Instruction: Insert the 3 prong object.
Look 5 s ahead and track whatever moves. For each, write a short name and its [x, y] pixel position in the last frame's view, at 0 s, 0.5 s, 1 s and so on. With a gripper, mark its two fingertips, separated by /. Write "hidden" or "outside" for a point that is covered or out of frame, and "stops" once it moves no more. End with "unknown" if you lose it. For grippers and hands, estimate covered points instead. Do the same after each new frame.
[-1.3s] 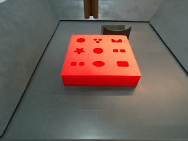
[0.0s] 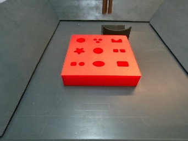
brown three-prong peg: [108, 1] [106, 14] [103, 20] [102, 19] [102, 19] [103, 19] [104, 20] [105, 22] [103, 23] [101, 24] [99, 25]
gripper: outside [110, 8]/[101, 10] [107, 17]/[101, 20] [103, 13]/[98, 16] [105, 11]/[100, 15] [105, 14]/[100, 18] [106, 15]/[101, 19] [111, 16]/[106, 20] [106, 17]/[101, 20] [103, 19]/[98, 22] [104, 21]/[100, 24]

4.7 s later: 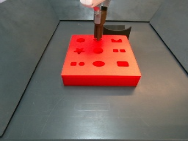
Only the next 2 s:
brown three-prong peg: [100, 25] [99, 26] [98, 26] [100, 30] [98, 38]
gripper: [103, 19]/[98, 23] [104, 21]/[99, 25] [101, 21]/[96, 25] [102, 25]/[97, 29] [100, 34]/[95, 38]

